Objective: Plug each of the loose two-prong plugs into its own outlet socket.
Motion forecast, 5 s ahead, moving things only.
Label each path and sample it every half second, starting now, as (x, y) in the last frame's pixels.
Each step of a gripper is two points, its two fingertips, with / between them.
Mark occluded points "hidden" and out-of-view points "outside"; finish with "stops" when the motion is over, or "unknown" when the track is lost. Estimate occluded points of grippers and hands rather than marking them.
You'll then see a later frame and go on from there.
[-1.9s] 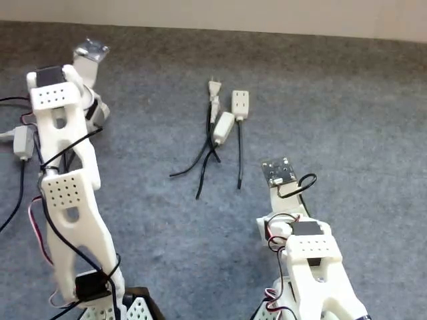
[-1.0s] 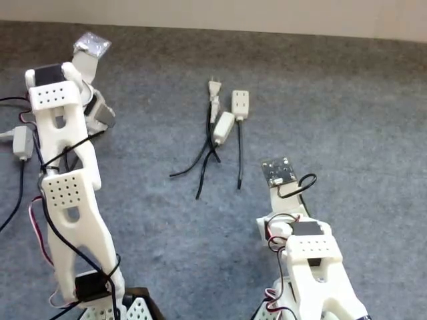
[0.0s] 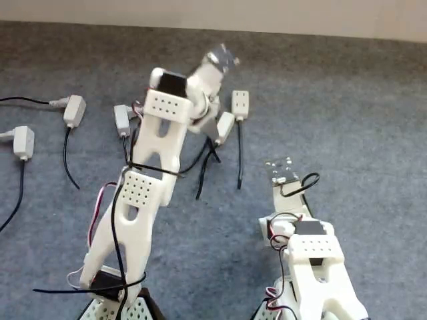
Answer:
white outlet socket with curved black cord: (223, 128) (222, 129) (220, 130) hidden hidden hidden hidden hidden (177, 236) stops
left gripper: (195, 125)/(217, 139) (202, 126)/(221, 139) (209, 128)/(225, 139) (208, 131)/(223, 142) (205, 134)/(219, 145) (202, 143)/(215, 155) (198, 177)/(207, 191) (186, 213)/(191, 231) (168, 231)/(170, 253) (164, 229)/(166, 252) (144, 207)/(154, 222)
right gripper: (284, 215)/(292, 213) (291, 209)/(299, 208) (298, 203)/(307, 202) stops

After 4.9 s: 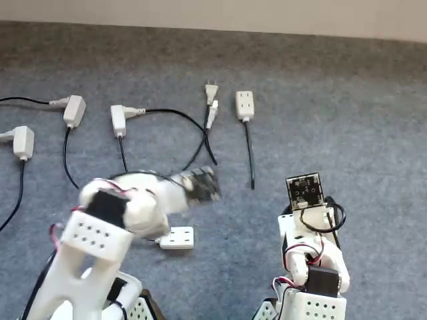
white two-prong plug with black cord: (212, 114) (212, 114) (212, 114) (212, 114) hidden hidden hidden hidden (204, 123) (200, 130) (211, 131)
white socket with inserted plug and black cords: (123, 119) (123, 119) (123, 119) (125, 119) (132, 120) (167, 133) (177, 127) (125, 107) stops
left gripper: (145, 221)/(153, 238) (140, 154)/(161, 156) (189, 130)/(200, 134) (201, 125)/(209, 129) (207, 127)/(213, 132) (237, 150)/(241, 155) (233, 145)/(238, 150) (192, 136)/(197, 141) (190, 136)/(204, 152) (184, 146)/(192, 156) (192, 147)/(197, 153)
right gripper: (298, 201)/(306, 199) (296, 202)/(305, 201) (296, 202)/(305, 201) (296, 202)/(304, 201) (294, 202)/(302, 200) (302, 202)/(311, 201) (318, 204)/(327, 204) (314, 203)/(322, 203) stops

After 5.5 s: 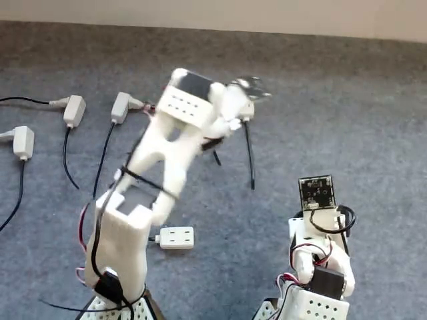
white two-prong plug with black cord: (230, 127) hidden (260, 235) (260, 235) (260, 235) (260, 235) (260, 235) (260, 235) (260, 235) (257, 231) (250, 162)
left gripper: (209, 141)/(213, 146) (253, 222)/(255, 230) (236, 222)/(239, 235) (185, 170)/(203, 189) (89, 148)/(128, 159) (85, 188)/(108, 192) (86, 204)/(102, 206) (88, 205)/(104, 206) (88, 205)/(104, 206) (89, 205)/(105, 207) (90, 174)/(109, 175)
right gripper: (308, 203)/(317, 203) (336, 214)/(344, 215) (340, 217)/(349, 219) (333, 212)/(343, 213) (315, 203)/(326, 198) (271, 236)/(274, 217) (253, 247)/(252, 221) (253, 243)/(251, 223) (253, 241)/(251, 229) (252, 236)/(252, 226) (245, 165)/(253, 158)

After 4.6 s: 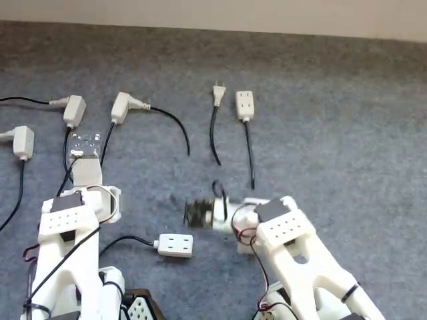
white two-prong plug with black cord: (257, 230) (249, 145) (218, 158) (188, 170) (177, 176) (178, 177) (183, 175) (177, 188) (182, 199) (194, 207) (201, 213)
left gripper: (89, 205)/(105, 207) (90, 167)/(110, 167) (88, 165)/(122, 169) (85, 164)/(134, 171) (109, 167)/(171, 193) (115, 176)/(177, 197) (119, 180)/(181, 208) (125, 181)/(185, 211) (122, 179)/(183, 206) (119, 177)/(181, 202) (97, 175)/(162, 189)
right gripper: (252, 235)/(252, 225) (243, 148)/(253, 141) (212, 157)/(223, 153) (181, 167)/(193, 164) (170, 169)/(183, 165) (171, 169)/(184, 166) (176, 167)/(189, 164) (171, 181)/(184, 177) (178, 196)/(190, 189) (192, 211)/(202, 200) (200, 220)/(209, 208)

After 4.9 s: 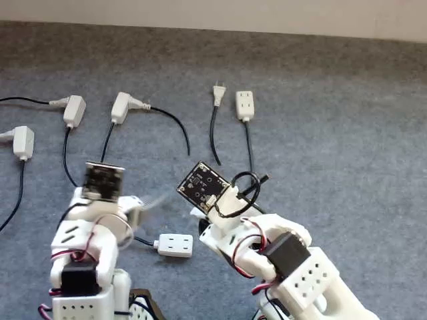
white two-prong plug with black cord: (202, 211) (199, 218) (208, 217) (195, 231) (189, 237) (187, 240) (187, 241) stops
left gripper: (104, 174)/(168, 194) (69, 177)/(135, 167) (67, 177)/(133, 167) (70, 176)/(136, 168) (70, 176)/(137, 168) (70, 176)/(137, 168) (70, 176)/(137, 168) (70, 176)/(137, 168) (83, 176)/(146, 186) (99, 176)/(157, 209) (151, 235)/(165, 269)
right gripper: (201, 219)/(209, 207) (197, 221)/(207, 213) (204, 214)/(216, 214) (191, 228)/(203, 227) (184, 234)/(197, 234) (183, 237)/(195, 236) (182, 239)/(197, 236) (181, 242)/(198, 235) (240, 214)/(281, 209) (314, 177)/(384, 176) (292, 213)/(359, 214)

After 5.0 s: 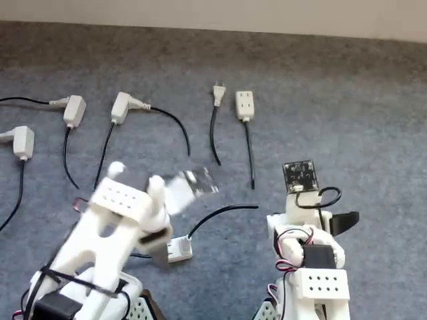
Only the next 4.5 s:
white outlet socket with curved black cord: (173, 250) (173, 250) (165, 218) hidden (153, 125) (158, 121) hidden hidden hidden hidden
white two-prong plug with black cord: (185, 243) (185, 243) (177, 208) (140, 101) (163, 109) (174, 115) (182, 125) stops
left gripper: (151, 235)/(165, 269) (163, 238)/(171, 275) (154, 211)/(159, 231) (119, 123)/(130, 136) (144, 122)/(157, 135) (132, 108)/(159, 123) (183, 82)/(208, 93) (214, 95)/(238, 105) (213, 90)/(230, 97) (209, 87)/(225, 94)
right gripper: (292, 213)/(359, 214) (285, 218)/(352, 215) (283, 219)/(350, 217) (283, 219)/(349, 215) (283, 219)/(299, 217) (283, 219)/(299, 217) (283, 219)/(299, 217) (283, 219)/(299, 217) (280, 220)/(294, 217) (279, 220)/(294, 217)

